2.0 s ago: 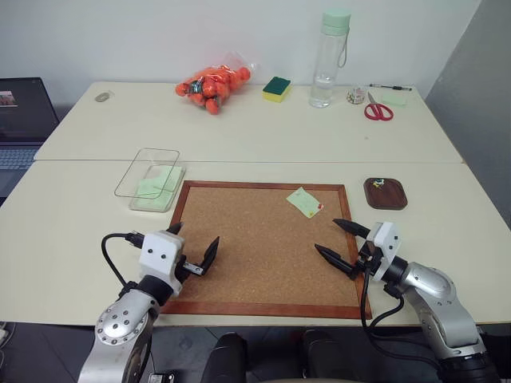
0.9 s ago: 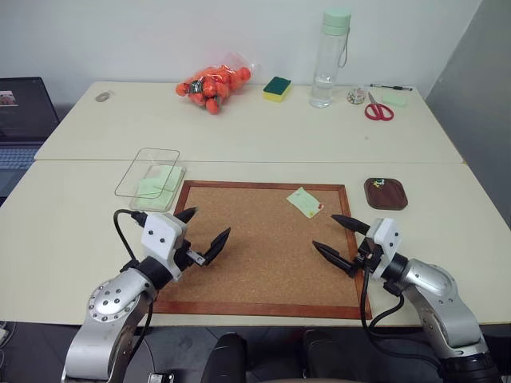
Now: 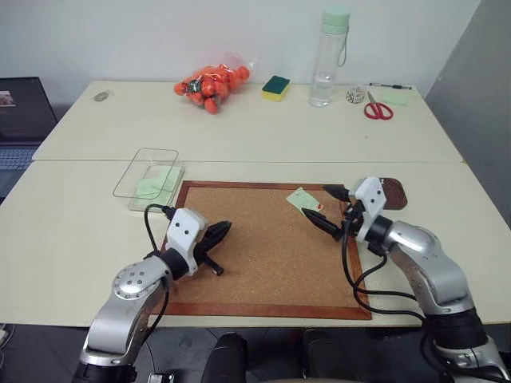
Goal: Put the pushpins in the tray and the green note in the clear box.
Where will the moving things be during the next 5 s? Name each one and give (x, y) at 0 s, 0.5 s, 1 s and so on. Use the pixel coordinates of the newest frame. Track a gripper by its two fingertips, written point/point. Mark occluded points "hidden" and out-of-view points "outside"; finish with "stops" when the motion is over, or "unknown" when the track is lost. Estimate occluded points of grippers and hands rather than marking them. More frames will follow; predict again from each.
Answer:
white pushpin: (301, 191) (301, 191) (301, 191) (301, 191) hidden hidden hidden hidden hidden hidden (388, 192)
left gripper: (229, 221)/(232, 223) (230, 231)/(232, 232) (230, 231)/(232, 233) (231, 231)/(233, 233) (231, 231)/(233, 233) (232, 233)/(234, 235) stops
right gripper: (301, 207)/(323, 186) (279, 201)/(299, 183) (281, 199)/(300, 185) (295, 192)/(301, 188) (295, 191)/(299, 189) (293, 176)/(295, 175) (351, 166)/(354, 164) (389, 188)/(391, 186) (385, 191)/(388, 188) (343, 192)/(370, 177) (314, 206)/(335, 191)

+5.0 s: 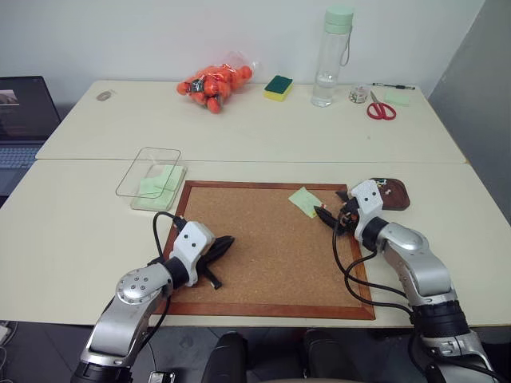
right gripper: (314, 206)/(335, 191) (320, 201)/(326, 197) (323, 199)/(328, 195) (320, 202)/(328, 196) (319, 203)/(327, 198) (319, 205)/(325, 201) (321, 206)/(324, 203) (331, 200)/(333, 198) (355, 185)/(357, 183) (383, 195)/(386, 192) (379, 197)/(386, 190)

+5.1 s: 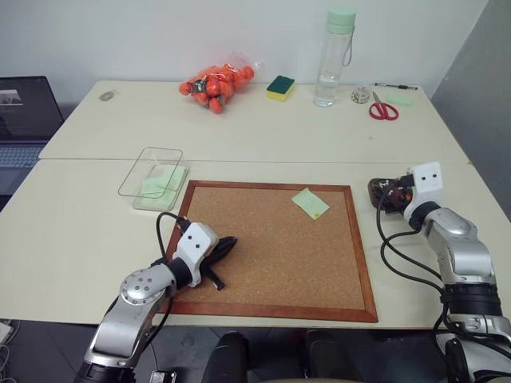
green paper note: (310, 203) (310, 203) (310, 203) (310, 203) (311, 195) (311, 183) (308, 183) (305, 181) (299, 178) (292, 175) (296, 179)
left gripper: (236, 236)/(238, 239) (236, 236)/(238, 239) (236, 236)/(238, 239) (236, 236)/(238, 239) (236, 236)/(238, 239) (234, 225)/(241, 231) (231, 198)/(248, 211) (241, 178)/(263, 201) (270, 167)/(284, 197) (299, 157)/(304, 194) (302, 171)/(305, 189)
right gripper: (378, 197)/(386, 190) (310, 211)/(335, 191) (304, 217)/(321, 203) (309, 213)/(316, 207) (313, 203)/(315, 200) (314, 189)/(316, 186) (312, 188)/(315, 185) (309, 186)/(312, 183) (304, 182)/(307, 179) (299, 179)/(302, 176) (301, 172)/(303, 168)

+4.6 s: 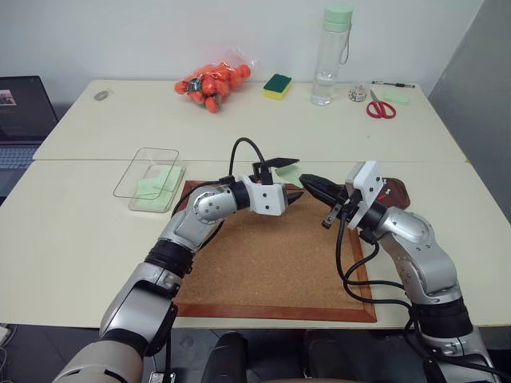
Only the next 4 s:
green paper note: (292, 175) (297, 180) (299, 187) (291, 193) (274, 189) (238, 170) (204, 176) (170, 182) (141, 188)
left gripper: (300, 160)/(304, 191) (303, 174)/(306, 188) (303, 185)/(305, 187) (296, 189)/(298, 191) (280, 185)/(282, 186) (246, 164)/(248, 165) (197, 168)/(214, 168) (147, 172)/(180, 171) (102, 174)/(149, 172)
right gripper: (299, 179)/(302, 176) (301, 170)/(303, 167) (320, 157)/(323, 154) (362, 161)/(365, 158) (377, 178)/(390, 173) (358, 164)/(389, 151) (329, 168)/(356, 149) (300, 173)/(324, 148) (276, 180)/(295, 150)

